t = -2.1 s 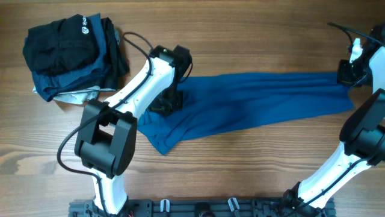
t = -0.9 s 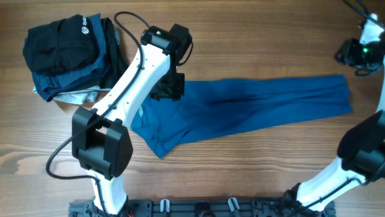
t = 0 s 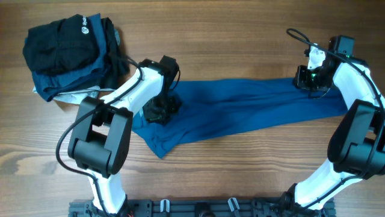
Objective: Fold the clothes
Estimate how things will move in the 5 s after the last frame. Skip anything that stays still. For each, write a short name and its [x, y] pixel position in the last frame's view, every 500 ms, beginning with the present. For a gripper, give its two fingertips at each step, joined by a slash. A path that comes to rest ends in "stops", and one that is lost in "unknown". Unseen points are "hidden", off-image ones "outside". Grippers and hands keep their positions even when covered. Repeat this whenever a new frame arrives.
blue shirt: [233, 110] [232, 101] [221, 87] stops
robot's left gripper: [164, 123]/[164, 123] [163, 95]/[163, 95] [152, 69]/[152, 69] [125, 20]/[141, 16] [97, 38]/[124, 27] [97, 39]/[125, 28] [97, 41]/[125, 29] [97, 41]/[125, 29] [97, 41]/[125, 29] [97, 41]/[125, 30] [98, 45]/[126, 34]
robot's right gripper: [293, 82]/[296, 83] [276, 76]/[281, 76] [260, 69]/[264, 67] [207, 77]/[212, 68] [195, 98]/[199, 88] [188, 110]/[195, 95] [214, 95]/[219, 91] [225, 110]/[227, 109] [262, 94]/[265, 94] [277, 120]/[277, 120] [303, 91]/[308, 94]

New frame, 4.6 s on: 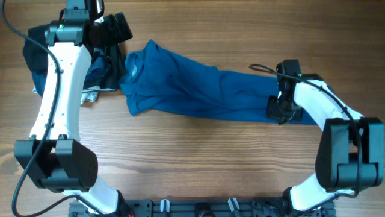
blue shirt: [221, 87] [221, 88] [221, 89] [221, 90] [221, 91] [223, 91] [231, 88] [238, 86] [228, 86] [218, 86] [218, 86]
robot's right gripper: [278, 117]/[280, 118] [303, 88]/[308, 91] [299, 104]/[302, 106] [304, 120]/[307, 121] [323, 105]/[336, 116] [317, 111]/[324, 117] [355, 94]/[355, 94] [320, 59]/[320, 60] [243, 78]/[243, 78] [223, 76]/[237, 77] [246, 82]/[249, 82]

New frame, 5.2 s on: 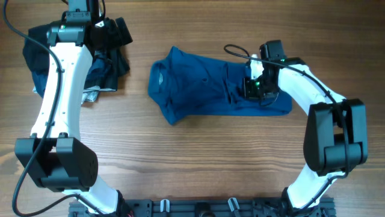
blue shirt: [218, 86] [218, 86] [218, 86] [218, 86] [218, 86] [229, 86] [241, 85] [248, 81] [234, 86] [228, 87] [228, 87]
robot's left gripper: [95, 46]/[124, 35] [95, 47]/[124, 35] [95, 47]/[125, 36] [96, 48]/[125, 37] [96, 49]/[125, 38] [96, 49]/[125, 38] [96, 49]/[125, 38] [96, 49]/[125, 38] [96, 51]/[125, 40] [96, 51]/[125, 40] [149, 44]/[149, 44]
robot's right gripper: [240, 97]/[242, 97] [233, 73]/[236, 73] [229, 68]/[232, 68] [305, 60]/[318, 63] [283, 91]/[292, 95] [281, 91]/[281, 92] [332, 75]/[332, 75] [272, 56]/[272, 56] [220, 75]/[220, 75] [199, 72]/[214, 71] [240, 60]/[240, 60]

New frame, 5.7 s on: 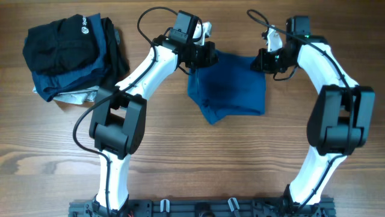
blue shirt: [227, 86] [226, 85] [226, 85] [226, 85] [226, 85] [225, 86] [224, 87] [224, 87] [224, 87] [224, 85] [172, 54]
robot's left gripper: [218, 60]/[218, 60] [214, 58]/[214, 58] [210, 48]/[210, 48] [203, 51]/[207, 51] [176, 68]/[203, 69] [191, 85]/[210, 88] [189, 82]/[203, 86] [181, 80]/[202, 85] [186, 82]/[203, 85] [198, 83]/[198, 83] [175, 19]/[176, 18]
robot's right gripper: [251, 66]/[251, 66] [246, 73]/[246, 73] [226, 95]/[226, 95] [225, 109]/[226, 109] [252, 74]/[273, 77] [259, 80]/[281, 84] [263, 80]/[288, 85] stops

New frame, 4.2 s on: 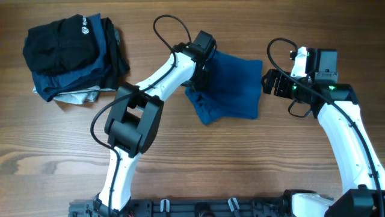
blue shirt: [224, 87] [224, 84] [138, 34] [77, 15] [66, 21] [71, 20] [70, 40] [69, 43] [69, 43] [66, 44] [64, 45]
robot's left gripper: [191, 82]/[202, 84] [196, 75]/[197, 75] outside outside outside [46, 11]/[46, 10] [53, 63]/[55, 58] [47, 34]/[47, 34] [81, 66]/[81, 66] [45, 50]/[45, 50] [51, 50]/[51, 50]

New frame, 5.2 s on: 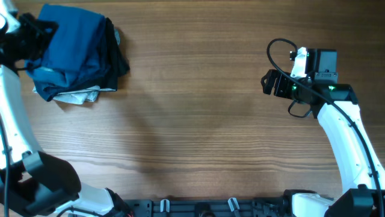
robot's left gripper: [57, 26]/[58, 24] [78, 33]/[93, 11] [78, 33]/[93, 11] [77, 33]/[93, 11] [77, 33]/[93, 11] [77, 33]/[93, 11] [78, 35]/[94, 13] [99, 54]/[132, 52] [115, 117]/[140, 115] [115, 113]/[141, 115] [112, 115]/[140, 117]
robot's right gripper: [263, 81]/[289, 86] [263, 81]/[290, 86] [314, 82]/[356, 83] [304, 108]/[342, 107] [287, 105]/[317, 108] [285, 108]/[313, 113] stops

